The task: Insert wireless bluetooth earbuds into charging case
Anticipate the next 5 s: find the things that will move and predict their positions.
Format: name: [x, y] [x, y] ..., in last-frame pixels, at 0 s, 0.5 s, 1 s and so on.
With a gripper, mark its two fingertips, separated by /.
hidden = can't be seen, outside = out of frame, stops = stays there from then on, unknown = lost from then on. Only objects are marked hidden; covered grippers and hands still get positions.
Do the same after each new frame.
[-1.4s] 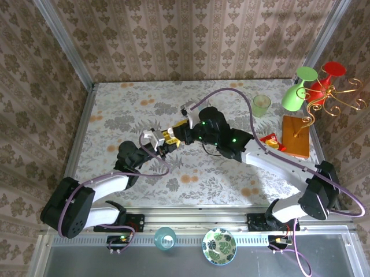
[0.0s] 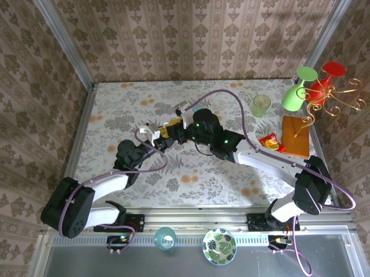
white earbud charging case: [168, 126] [165, 125] [166, 129] [170, 134] [172, 137] [172, 136] [174, 138] [176, 141] [176, 142] [193, 129] [202, 131]
robot's left gripper: [174, 127]/[177, 130] [172, 126]/[174, 129] [171, 131]/[173, 134] [173, 136]/[175, 140] [174, 138]/[176, 142] [173, 135]/[175, 139] [177, 137]/[178, 141] [179, 142]/[180, 146] [179, 140]/[180, 148] [171, 134]/[181, 154] [166, 135]/[179, 152]
robot's right gripper: [166, 126]/[169, 124] [164, 128]/[172, 122] [172, 121]/[184, 115] [169, 125]/[184, 122] [171, 128]/[186, 125] [174, 132]/[189, 128] [184, 142]/[190, 130] [179, 146]/[180, 139] [181, 144]/[181, 140] [195, 127]/[197, 126] [204, 135]/[207, 136]

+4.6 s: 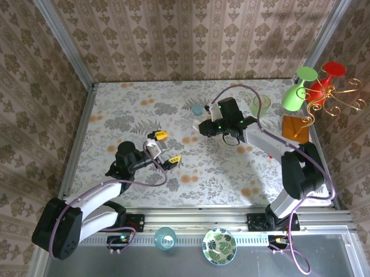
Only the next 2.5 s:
white earbud charging case: [198, 126] [203, 132] stops
robot's left gripper: [170, 135]/[181, 155] [166, 135]/[179, 153] [145, 128]/[164, 138] [119, 129]/[141, 132] [117, 131]/[136, 133] [114, 130]/[134, 131]
robot's right gripper: [199, 127]/[202, 127] [203, 133]/[206, 134] [211, 127]/[228, 128] [238, 134]/[259, 131] [248, 129]/[268, 129] [247, 129]/[267, 129]

